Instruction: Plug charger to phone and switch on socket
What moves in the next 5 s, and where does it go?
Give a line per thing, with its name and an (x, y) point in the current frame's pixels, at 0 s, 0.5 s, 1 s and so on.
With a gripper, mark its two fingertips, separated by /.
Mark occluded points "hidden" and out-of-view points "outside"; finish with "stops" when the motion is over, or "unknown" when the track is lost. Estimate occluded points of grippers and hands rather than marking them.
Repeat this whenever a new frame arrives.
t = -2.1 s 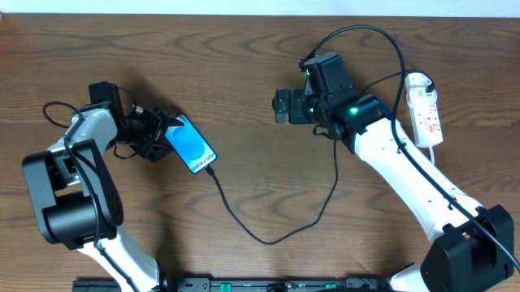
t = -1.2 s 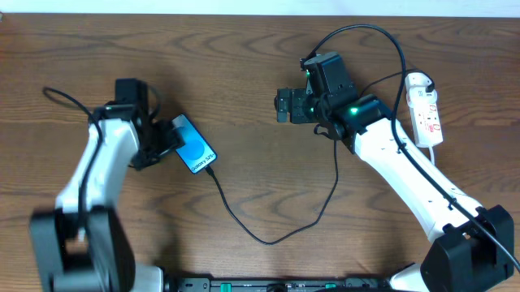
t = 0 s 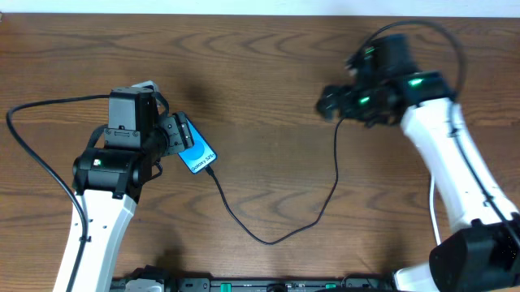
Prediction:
robot's right gripper: (319, 106)/(356, 110) (429, 75)/(464, 89) (434, 89)/(465, 100) (416, 103)/(444, 109) (404, 101)/(432, 103) (402, 98)/(430, 100) (401, 97)/(429, 101) (399, 99)/(427, 104) (397, 101)/(425, 106) stops

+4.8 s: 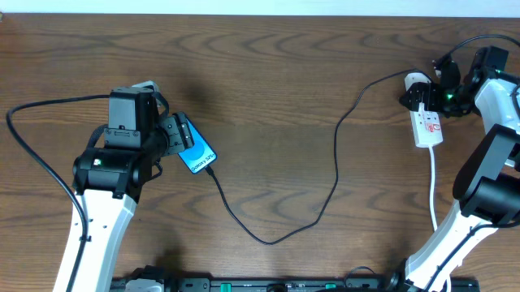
robot's right gripper: (395, 101)/(423, 106) (395, 101)/(423, 107) (394, 101)/(422, 106) (394, 101)/(422, 107) (393, 103)/(422, 110) (382, 99)/(413, 106) (405, 94)/(443, 103) (427, 81)/(470, 94) (434, 78)/(479, 92) stops

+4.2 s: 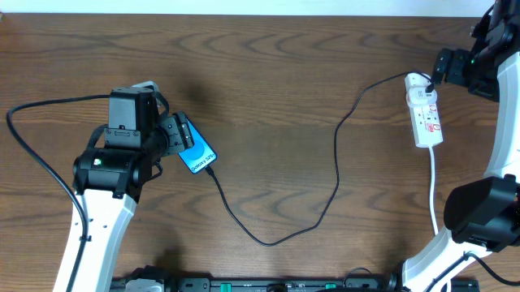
robot's left gripper: (155, 127)/(189, 122) (155, 127)/(189, 122) (155, 128)/(189, 122) (152, 136)/(186, 131) (154, 155)/(185, 154) (148, 159)/(182, 162) (135, 166)/(170, 165) stops

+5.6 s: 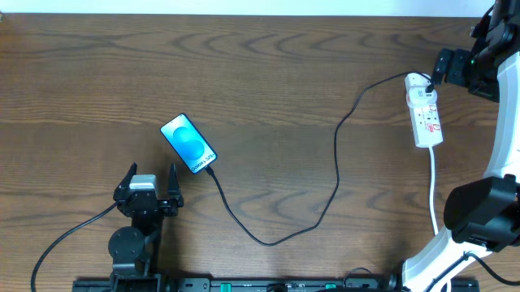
robot's right gripper: (434, 79)/(479, 93) (434, 79)/(479, 93) (449, 43)/(493, 61) (463, 21)/(506, 45) (451, 52)/(492, 74) (444, 94)/(486, 111) (422, 139)/(461, 151) (405, 158)/(445, 170) (383, 166)/(429, 165) (380, 167)/(426, 165) (375, 168)/(421, 164)

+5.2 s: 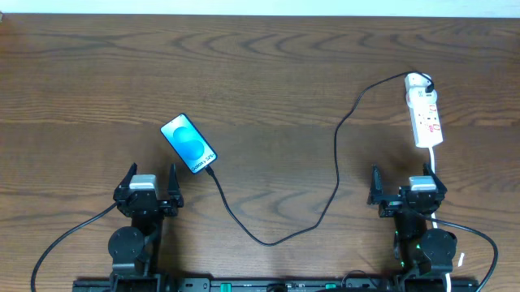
robot's right gripper: (374, 168)/(420, 165) (381, 165)/(427, 167) stops

